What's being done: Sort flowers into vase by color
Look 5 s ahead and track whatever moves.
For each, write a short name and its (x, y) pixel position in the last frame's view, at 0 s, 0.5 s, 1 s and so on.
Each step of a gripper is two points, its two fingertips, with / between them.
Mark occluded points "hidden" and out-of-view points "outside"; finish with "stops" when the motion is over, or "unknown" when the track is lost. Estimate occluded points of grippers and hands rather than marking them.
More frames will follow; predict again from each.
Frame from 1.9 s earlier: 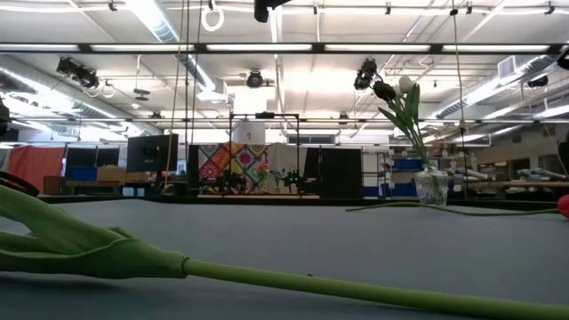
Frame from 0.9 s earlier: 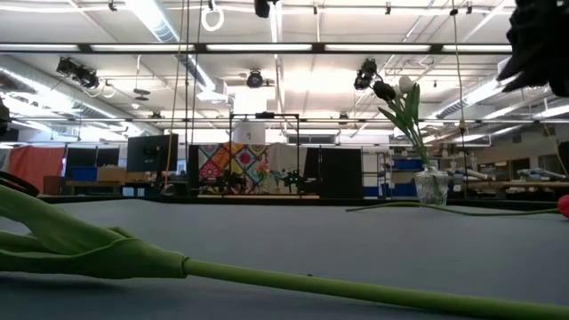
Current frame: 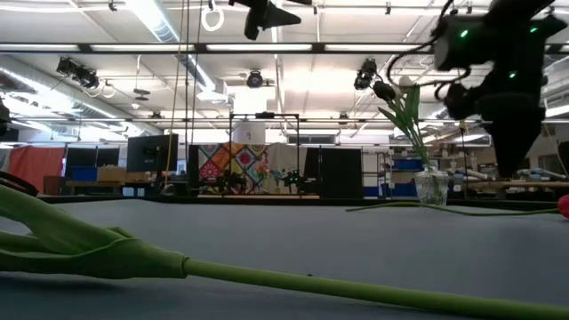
red flower with thin stem: (485, 213) (485, 213) (485, 213) (477, 140) (423, 64) (388, 53) (382, 63) (381, 68) (394, 50) (408, 32) (411, 30)
robot's left gripper: (301, 21)/(312, 3) (296, 43)/(307, 26) (292, 49)/(304, 33) (293, 47)/(304, 33) (360, 35)/(364, 29) (363, 55)/(365, 61) (367, 66)/(367, 68) (353, 86)/(353, 86) (387, 16)/(387, 15) (406, 2)/(406, 2) (402, 7)/(402, 7)
robot's right gripper: (504, 175)/(507, 175) (522, 200)/(522, 200) (547, 224)/(548, 223) (531, 169)/(531, 169) (439, 46)/(441, 48) (420, 25)/(421, 28) (410, 37)/(413, 41) (405, 42)/(410, 59) outside/(455, 5) outside/(407, 2) outside/(395, 3)

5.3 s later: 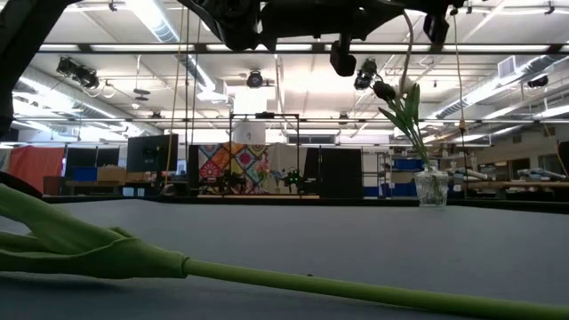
red flower with thin stem: (411, 31) (463, 35) (516, 38) hidden hidden hidden hidden hidden hidden hidden hidden
robot's left gripper: (403, 6)/(403, 6) (389, 4)/outside outside outside stops
robot's right gripper: (391, 1)/(390, 5) (418, 26)/(418, 27) (463, 7)/(463, 8) outside outside outside outside outside outside outside outside

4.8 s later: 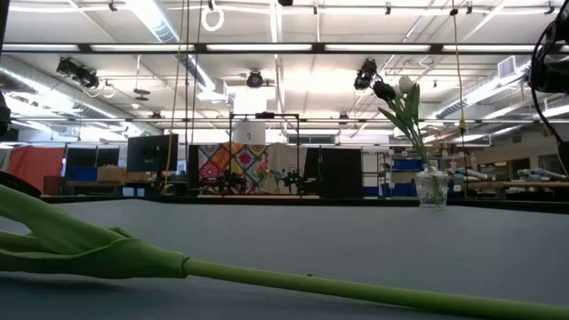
pale pink flower: hidden hidden hidden hidden hidden hidden hidden hidden hidden (48, 169) (209, 56)
robot's left gripper: outside outside outside (313, 40)/(325, 19) (151, 77)/(178, 71) (20, 45)/(60, 47) outside outside outside outside (195, 95)/(196, 94)
robot's right gripper: outside outside outside outside outside/(458, 9) (441, 5)/(448, 19) (427, 3)/(434, 19) (425, 2)/(432, 18) (425, 2)/(432, 19) (416, 4)/(423, 20) outside/(402, 5)

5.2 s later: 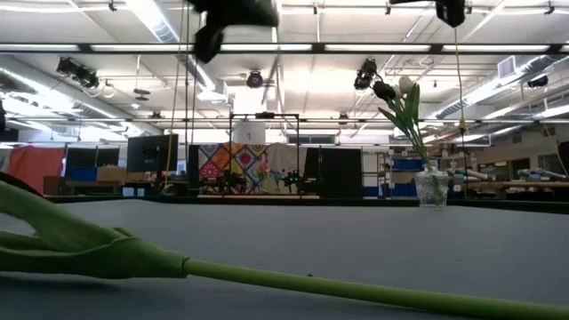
pale pink flower: (274, 11) (317, 21) (360, 31) (356, 30) (370, 30) (404, 27) (455, 17) (547, 20) hidden hidden hidden
robot's left gripper: (273, 31)/(273, 30) outside outside outside outside outside outside stops
robot's right gripper: outside/(394, 5) outside outside outside outside outside outside outside outside outside outside

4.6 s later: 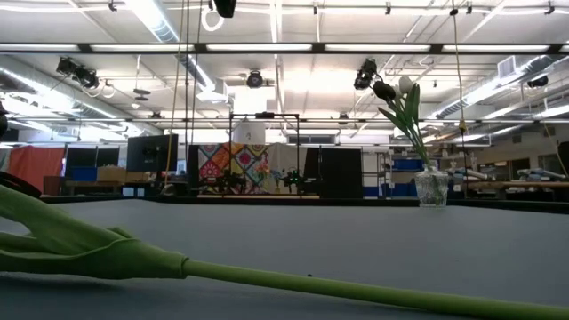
robot's left gripper: outside outside outside outside outside outside outside outside outside (239, 99)/(180, 44) (165, 260)/(57, 258)

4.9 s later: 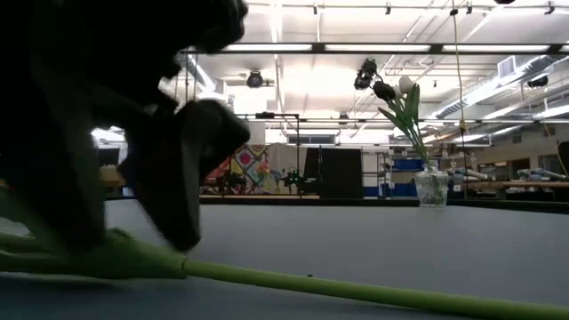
pink tulip with green leaves: (182, 264) (180, 260) (177, 256) (207, 152) (255, 11) hidden hidden hidden hidden hidden (396, 29)
robot's left gripper: (179, 229)/(82, 215) (162, 276)/(81, 286) (135, 284)/(98, 290) (218, 140)/(214, 140) outside outside outside outside outside outside outside

